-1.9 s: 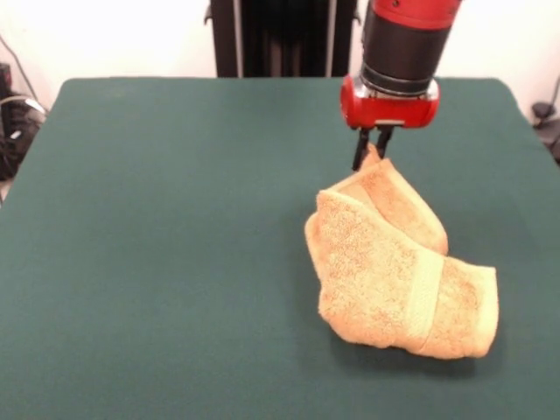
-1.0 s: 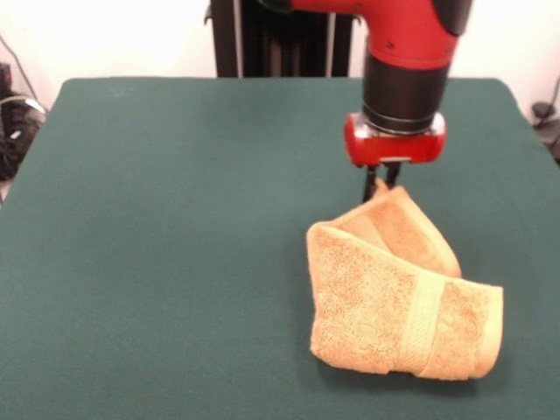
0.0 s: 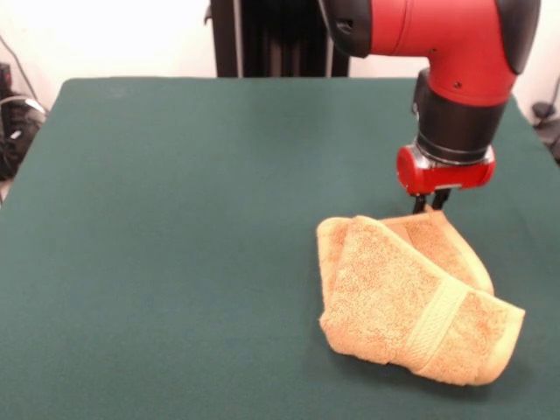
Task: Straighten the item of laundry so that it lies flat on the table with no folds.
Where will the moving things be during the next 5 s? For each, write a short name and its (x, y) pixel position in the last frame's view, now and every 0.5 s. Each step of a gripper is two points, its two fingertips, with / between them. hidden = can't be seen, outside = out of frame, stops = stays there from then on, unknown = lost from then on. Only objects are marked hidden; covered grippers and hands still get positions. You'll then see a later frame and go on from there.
orange towel: (411, 297) (411, 297) (411, 297) (414, 297) (412, 289) (397, 277) (386, 269) (385, 267) (386, 264) (380, 258) (370, 254)
gripper: (424, 230)/(424, 230) (423, 229)/(423, 229) (425, 225)/(425, 225) (432, 211)/(432, 211) (417, 193)/(417, 193) (357, 180)/(357, 180) (318, 173)/(318, 173) (319, 169)/(319, 169) (325, 157)/(325, 157) (306, 151)/(306, 151) (292, 147)/(292, 147)

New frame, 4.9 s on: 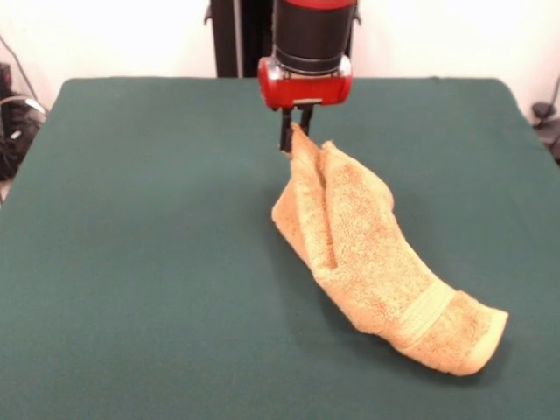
orange towel: (371, 254) (367, 253) (363, 251) (360, 250) (355, 249) (342, 243) (332, 239) stops
gripper: (295, 147)/(295, 147) (285, 147)/(285, 147) (274, 148)/(274, 148) (276, 147)/(276, 147) (267, 149)/(267, 149) (267, 145)/(267, 145) (271, 144)/(271, 144) (286, 145)/(259, 152) (290, 146)/(262, 153) (304, 144)/(276, 152) (301, 134)/(273, 141)

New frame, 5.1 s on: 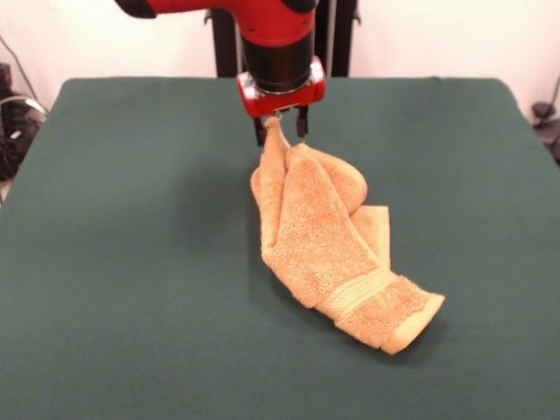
gripper: (300, 134)/(272, 141) (290, 134)/(260, 141) (289, 143)/(257, 149) (306, 154)/(273, 160) (313, 158)/(280, 164) (320, 173)/(286, 180) (337, 176)/(303, 183) (338, 177)/(305, 184) (340, 183)/(307, 190) (340, 193)/(307, 200) (355, 196)/(323, 203)

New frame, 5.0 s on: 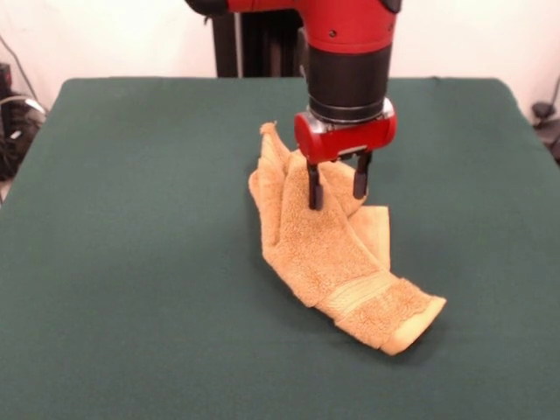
gripper: (356, 196)/(325, 204) (363, 195)/(333, 203) (357, 182)/(326, 190) (337, 159)/(305, 165) (332, 156)/(300, 162) (319, 158)/(286, 163) (306, 163)/(274, 169) (308, 169)/(277, 175) (310, 169)/(280, 176) (312, 168)/(281, 175) (319, 167)/(289, 174)

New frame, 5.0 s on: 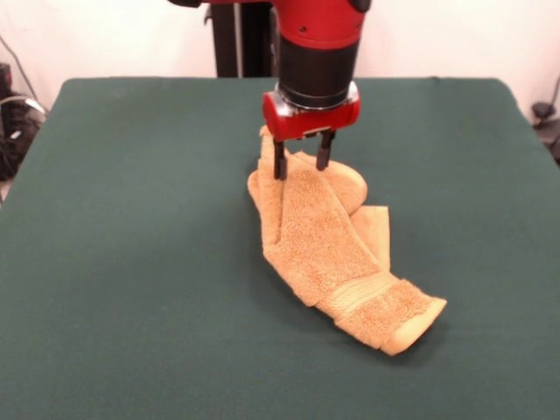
orange towel: (332, 243) (333, 244) (335, 246) (337, 246) (337, 247) (335, 252) (334, 257) (334, 259) (334, 274) (333, 283) (331, 284)
gripper: (319, 167)/(289, 174) (331, 174)/(302, 182) (340, 186)/(313, 193) (326, 191)/(326, 191) (329, 192)/(329, 192) (328, 205)/(328, 205) (325, 215)/(325, 215) (324, 215)/(324, 215) (323, 227)/(323, 227) (317, 232)/(317, 232) (314, 232)/(314, 232)

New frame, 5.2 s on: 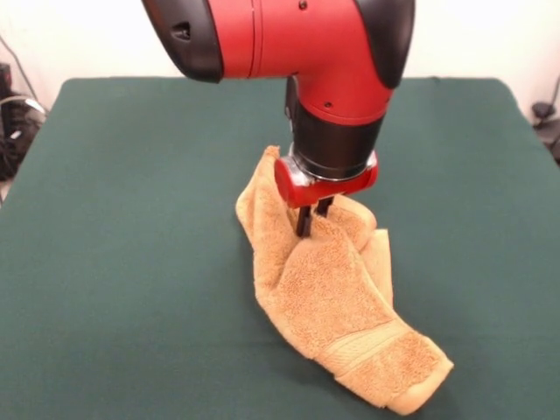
orange towel: (330, 284) (323, 286) (314, 289) (307, 294) (309, 301) (308, 302) (308, 302) (307, 302) (306, 302) (304, 301) (302, 299)
gripper: (313, 231)/(313, 231) (301, 225)/(301, 225) (291, 228)/(291, 228) (279, 247)/(279, 247) (252, 271)/(252, 271) (250, 274)/(250, 274) (249, 274)/(249, 274) (245, 277)/(245, 277) (242, 278)/(242, 278) (233, 268)/(233, 268) (218, 264)/(218, 264)

